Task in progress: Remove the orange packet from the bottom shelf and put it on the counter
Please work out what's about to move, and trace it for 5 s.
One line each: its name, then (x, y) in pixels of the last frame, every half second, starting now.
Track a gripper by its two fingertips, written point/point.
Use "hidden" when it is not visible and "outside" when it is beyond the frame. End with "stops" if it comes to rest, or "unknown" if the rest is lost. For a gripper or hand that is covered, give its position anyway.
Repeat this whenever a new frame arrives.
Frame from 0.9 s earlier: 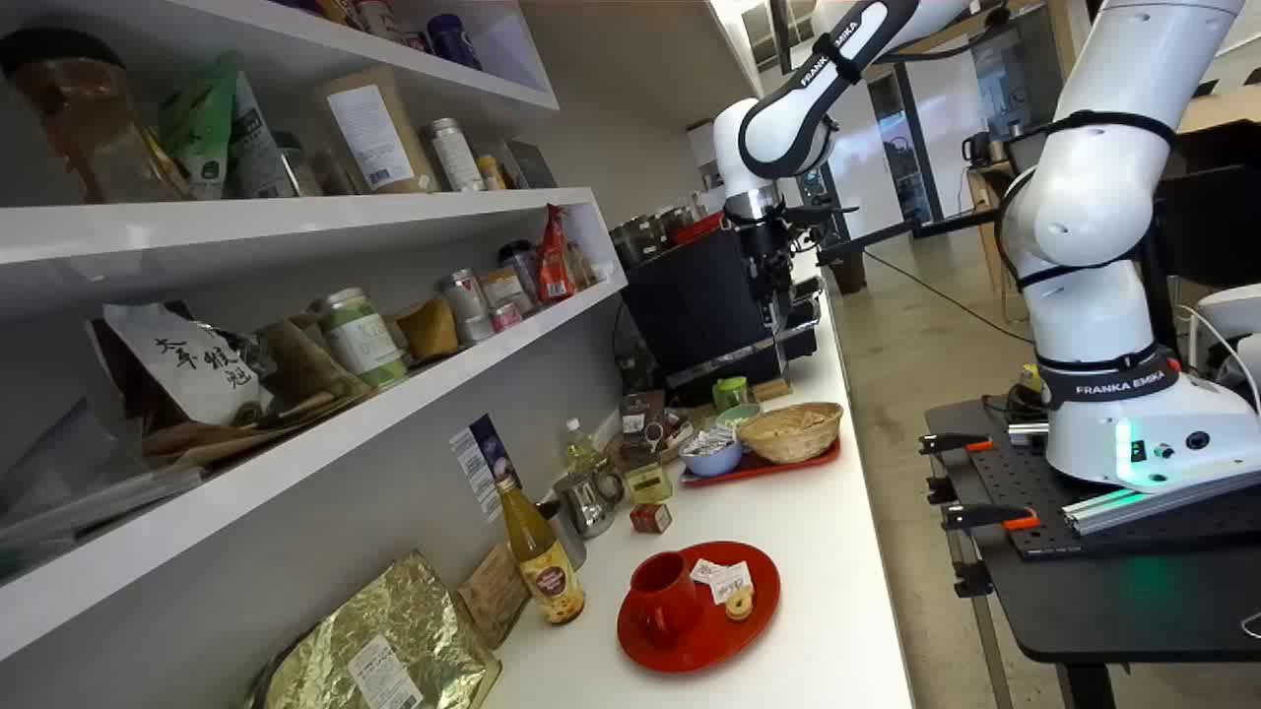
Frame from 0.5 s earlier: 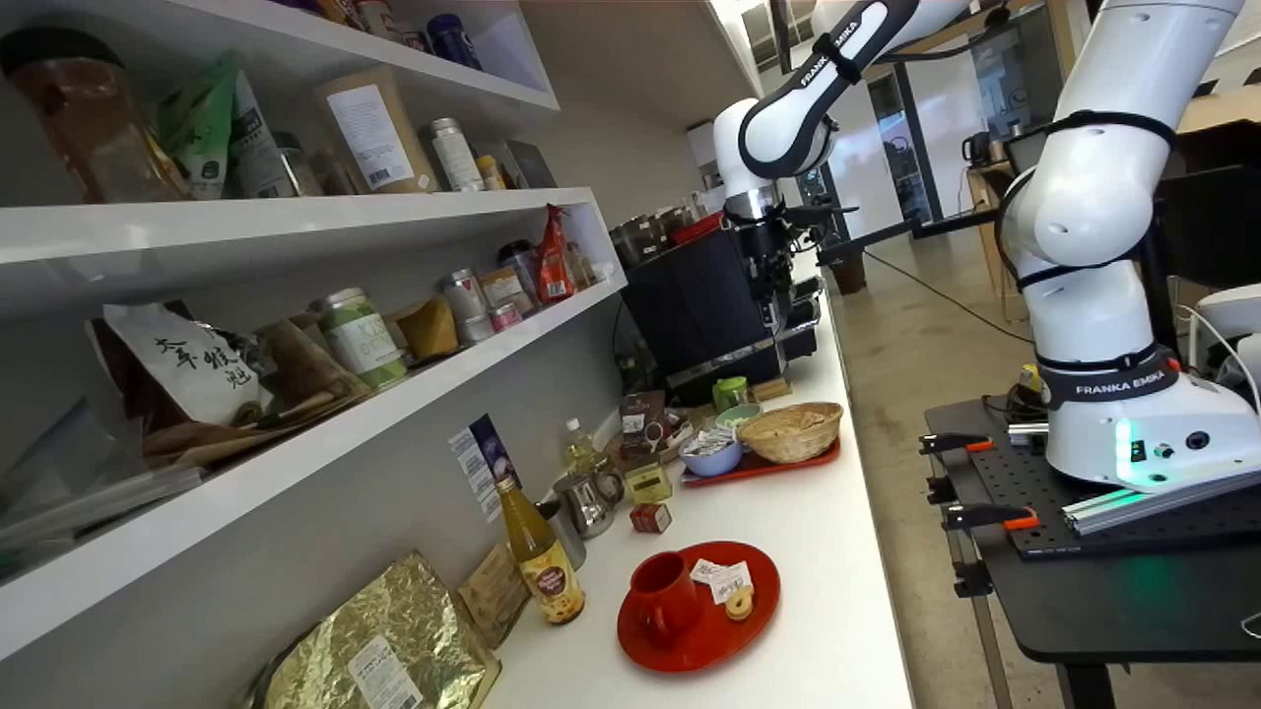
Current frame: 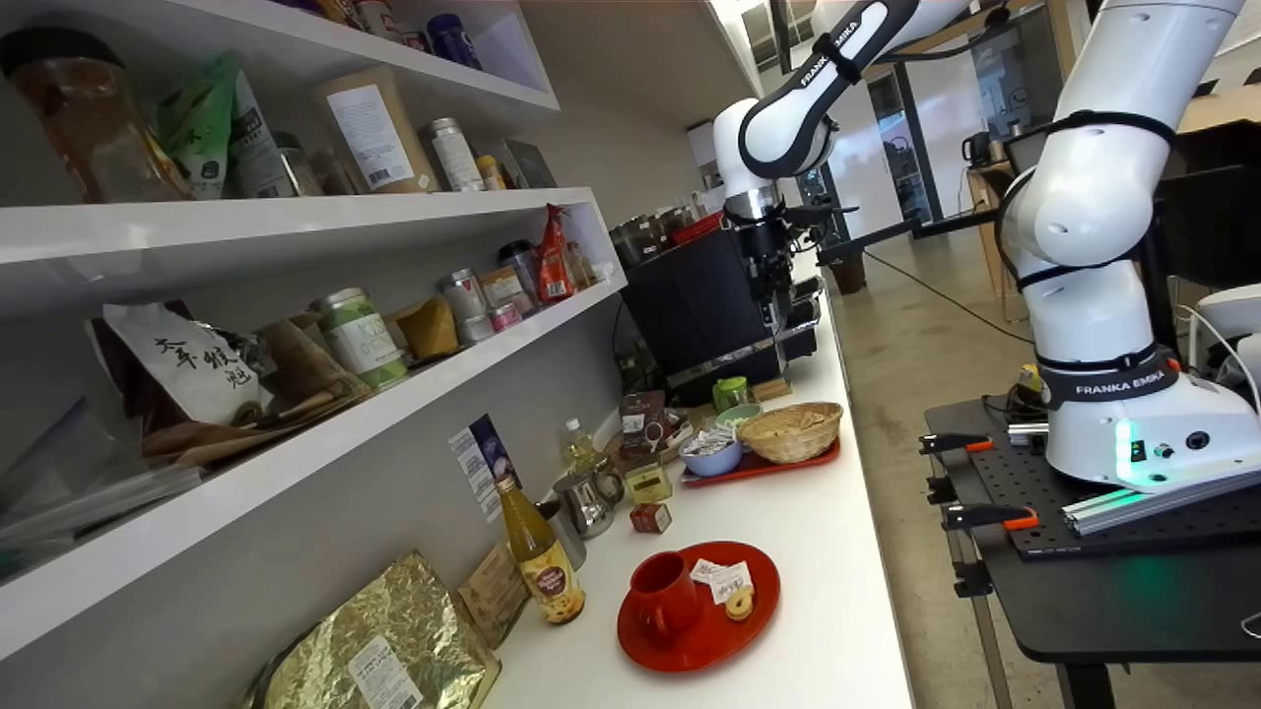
gripper: (786, 314)/(771, 326) (786, 314)/(771, 326) (775, 319)/(759, 332) (699, 351)/(677, 366) (620, 329)/(594, 342) (591, 297)/(564, 308) (580, 265)/(550, 274) (575, 263)/(544, 272) (561, 264)/(538, 270) (550, 266)/(546, 267) (552, 266)/(551, 267)

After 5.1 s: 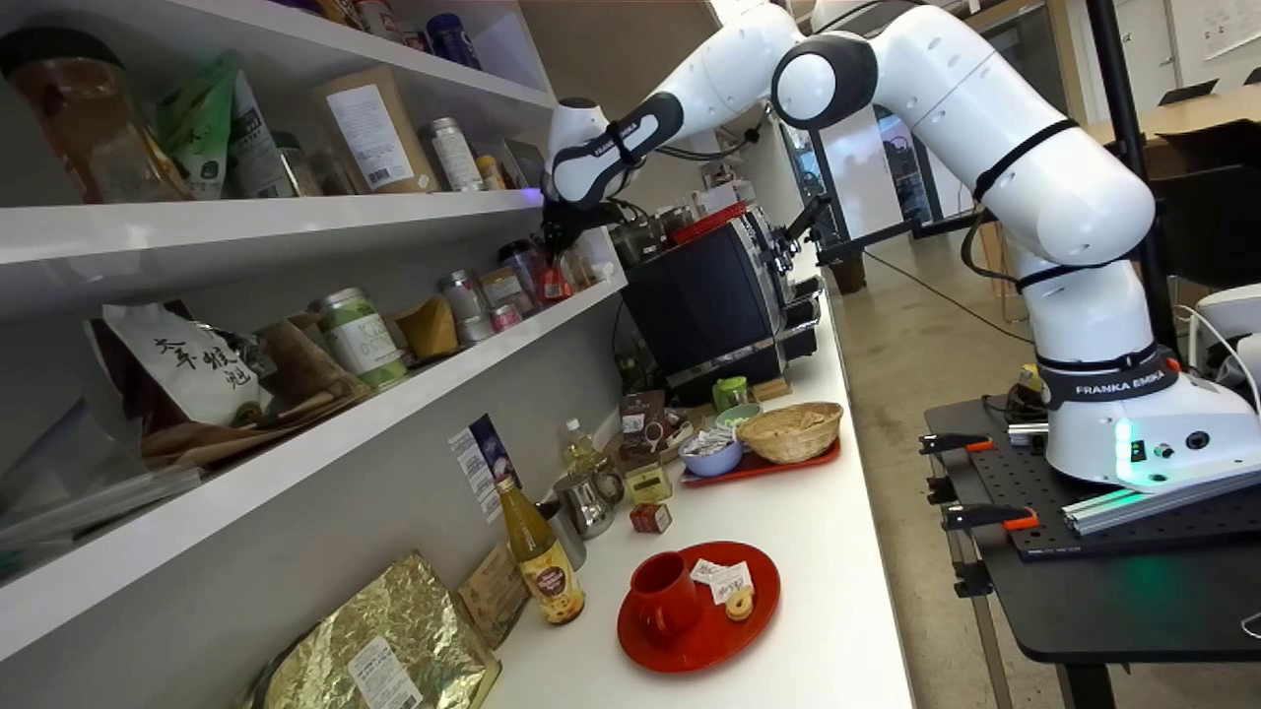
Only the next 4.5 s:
orange packet: (554, 262) (578, 265) (614, 340) (659, 433) (716, 586) (682, 688) (605, 697) (597, 697) (597, 695) (610, 682)
gripper: (553, 266)/(552, 266) (579, 258)/(578, 258) (607, 313)/(607, 313) (659, 422)/(659, 422) (764, 601)/(765, 602) outside outside outside outside (688, 700)/outside

